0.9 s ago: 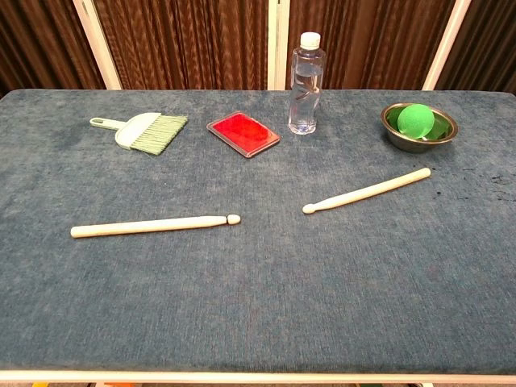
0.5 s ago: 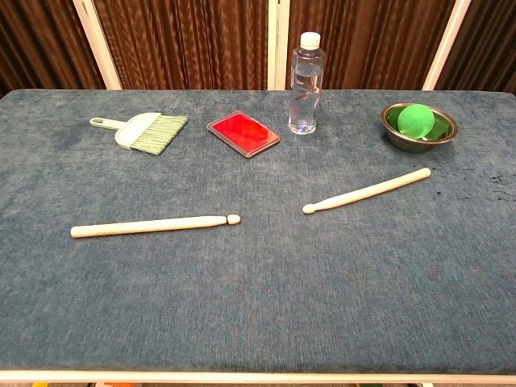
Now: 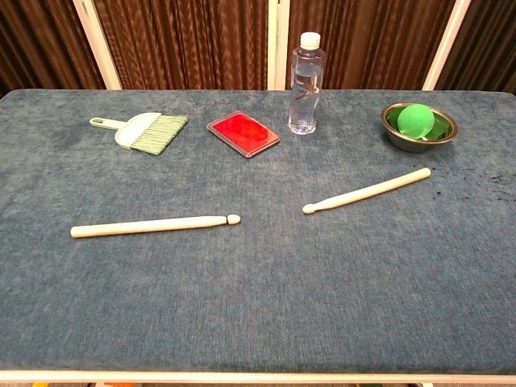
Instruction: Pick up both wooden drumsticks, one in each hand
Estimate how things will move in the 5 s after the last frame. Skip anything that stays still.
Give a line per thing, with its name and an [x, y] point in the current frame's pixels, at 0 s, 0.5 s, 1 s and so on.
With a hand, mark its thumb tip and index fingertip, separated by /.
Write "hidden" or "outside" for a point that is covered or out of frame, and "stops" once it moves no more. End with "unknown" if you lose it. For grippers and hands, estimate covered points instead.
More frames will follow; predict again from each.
wooden drumstick: [368, 191] [368, 191] [368, 191] [369, 191] [369, 192] [381, 152] [463, 72] [493, 70] [494, 80] [496, 85] [500, 89]
left robot hand: outside outside outside outside outside outside [69, 205]/[87, 165] [104, 231]/[119, 198] [109, 239]/[121, 212] [112, 238]/[118, 218] [115, 236]/[118, 220]
right robot hand: outside [414, 187]/[393, 162] [400, 190]/[388, 173] [392, 191]/[387, 180] [392, 190]/[387, 180] [421, 158]/[407, 142] outside outside outside outside outside

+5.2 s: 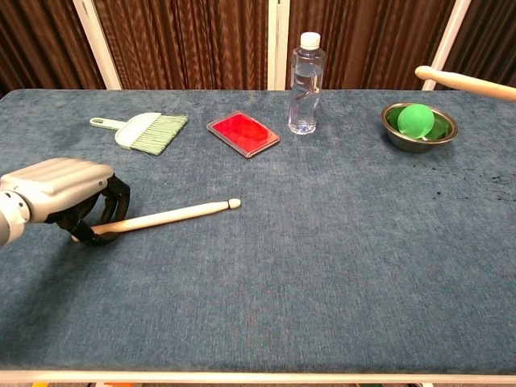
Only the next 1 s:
wooden drumstick: [502, 91] [473, 95] [333, 86]
wooden drumstick: [155, 219] [173, 161] [240, 74]
left robot hand: [116, 235]/[119, 220] [134, 195]/[132, 177] [198, 126]/[193, 114]
right robot hand: outside [503, 127]/[503, 108] [363, 143]/[366, 127]

